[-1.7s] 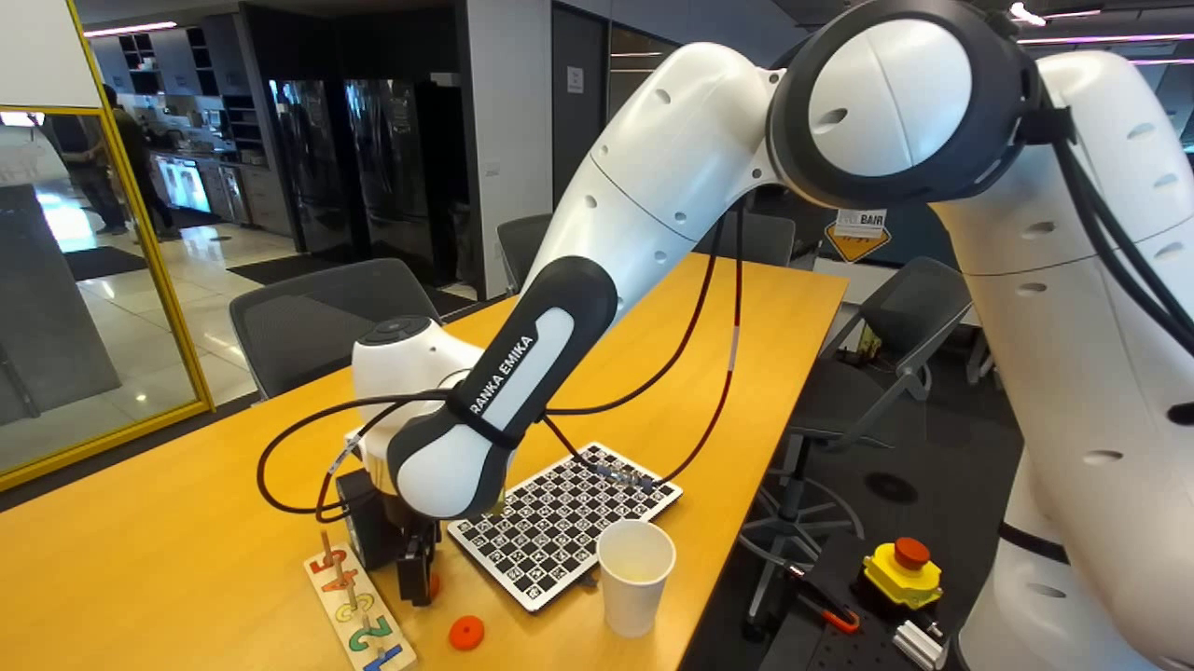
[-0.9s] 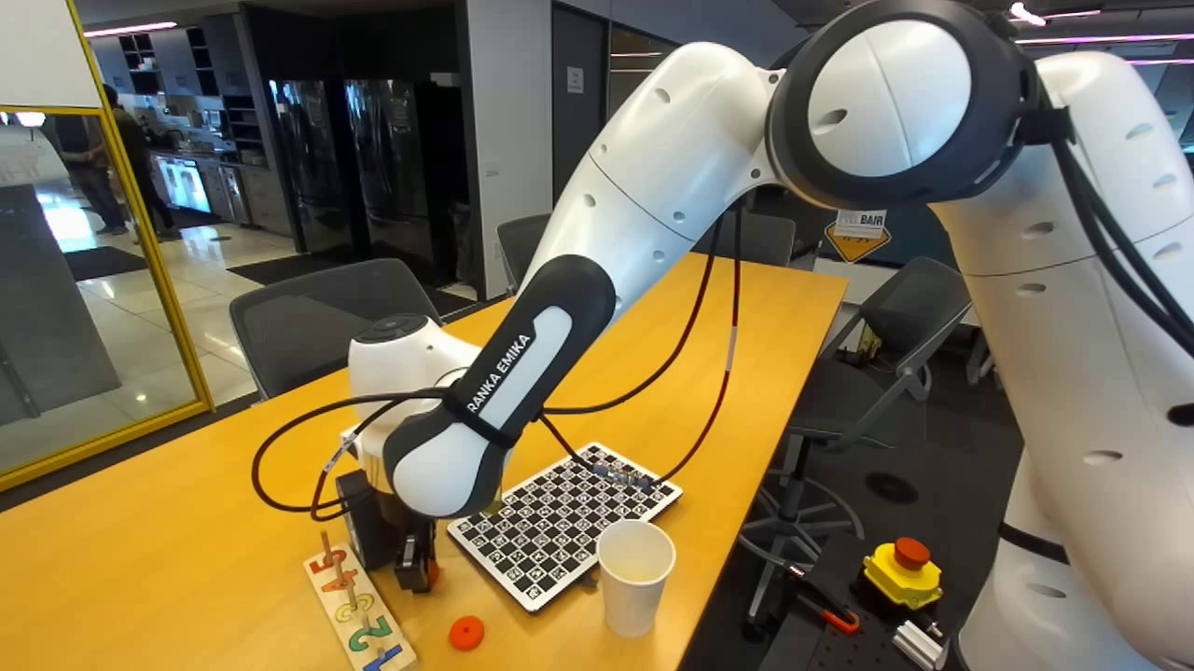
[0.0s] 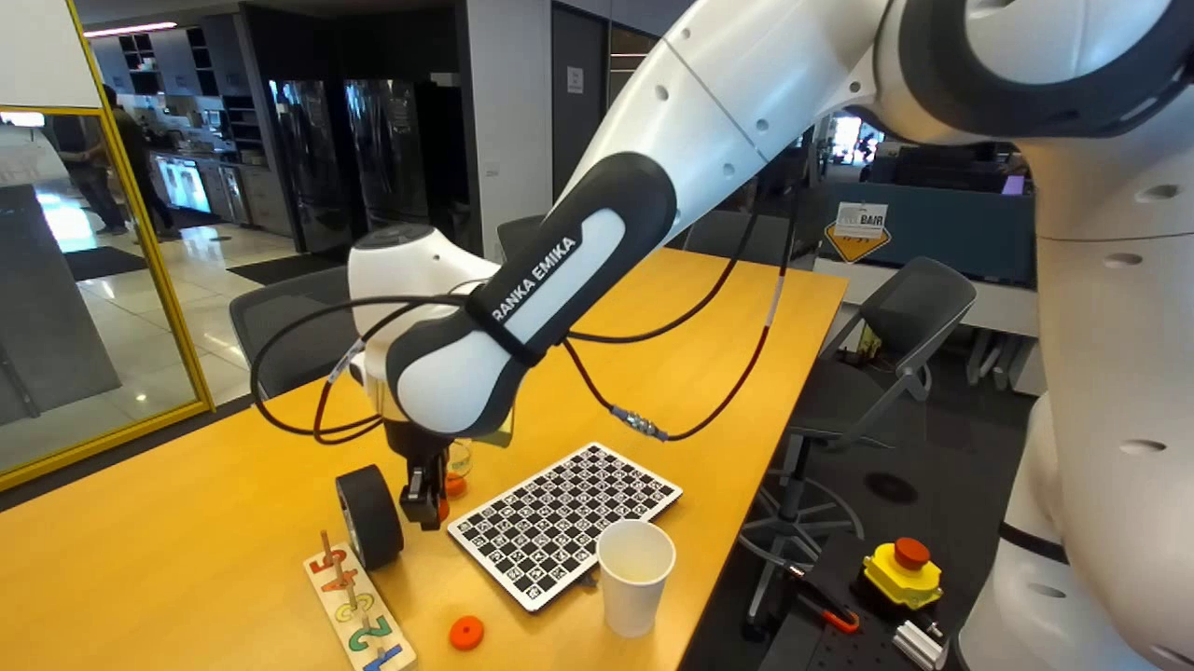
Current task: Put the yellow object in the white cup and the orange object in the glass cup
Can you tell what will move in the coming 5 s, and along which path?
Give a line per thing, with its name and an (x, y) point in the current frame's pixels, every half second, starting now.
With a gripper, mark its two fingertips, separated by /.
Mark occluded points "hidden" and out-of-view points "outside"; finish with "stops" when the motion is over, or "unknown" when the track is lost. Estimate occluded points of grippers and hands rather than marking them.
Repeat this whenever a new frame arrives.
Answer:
orange disc: (435, 507) (445, 444) (447, 451) (448, 463) (450, 475) hidden hidden hidden hidden hidden hidden
gripper: (437, 501)/(432, 526) (446, 435)/(440, 457) (465, 413)/(461, 431) (450, 421)/(446, 438) (448, 412)/(440, 442) (454, 403)/(441, 439) (479, 453)/(458, 499) (479, 550)/(470, 625) (481, 592)/outside (472, 603)/outside (460, 608)/outside

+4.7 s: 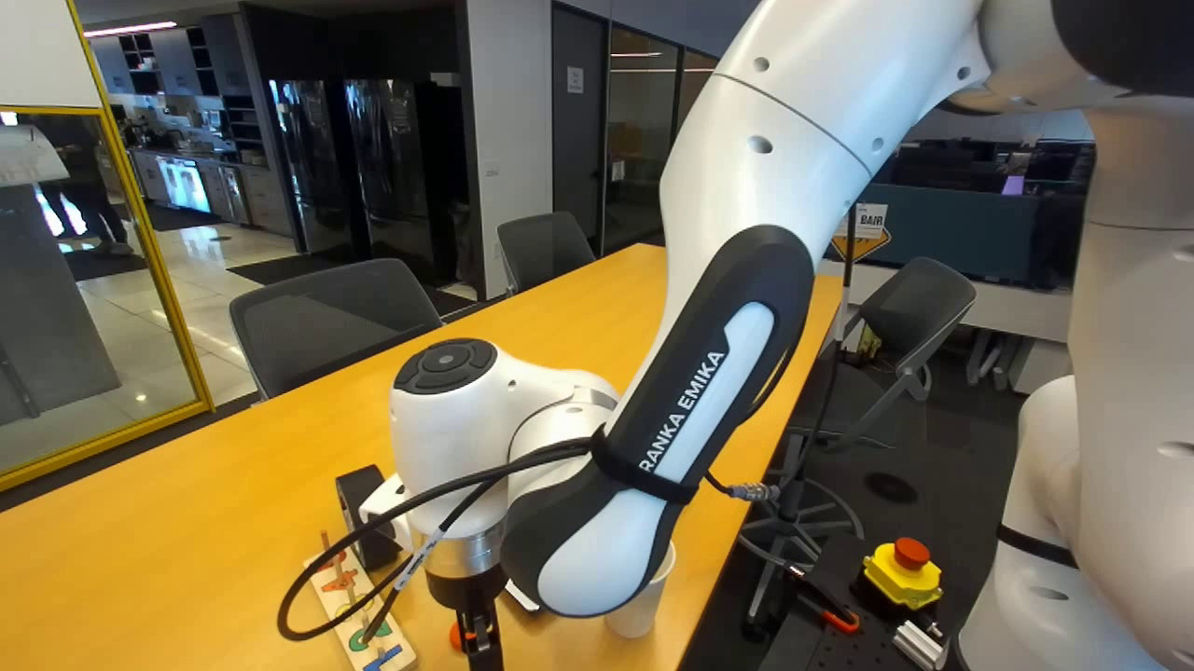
orange disc: (466, 632) (466, 632) (466, 632) (466, 632) (466, 636) (463, 629) (450, 572) (433, 487) (433, 455) (437, 437) (444, 461)
gripper: (469, 606)/outside (458, 608)/outside (463, 606)/outside (466, 599)/(479, 668) (465, 608)/(476, 661) (459, 615)/(464, 646) (448, 570)/(453, 597) (428, 474)/(431, 496) (435, 426)/(436, 445) (437, 419)/(438, 436) (442, 406)/(442, 436)

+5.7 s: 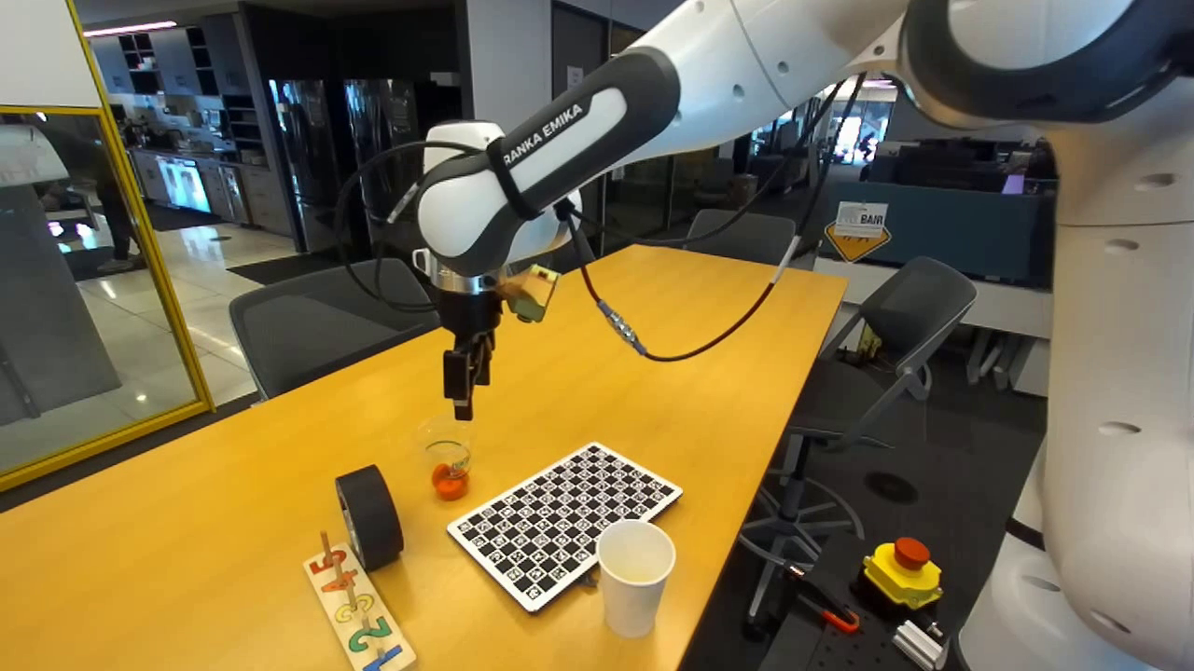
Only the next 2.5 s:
gripper: (484, 384)/(468, 417) (555, 391)/(528, 424) (647, 401)/(625, 437) (713, 368)/(694, 402) (739, 352)/(719, 385) (747, 353)/(727, 386)

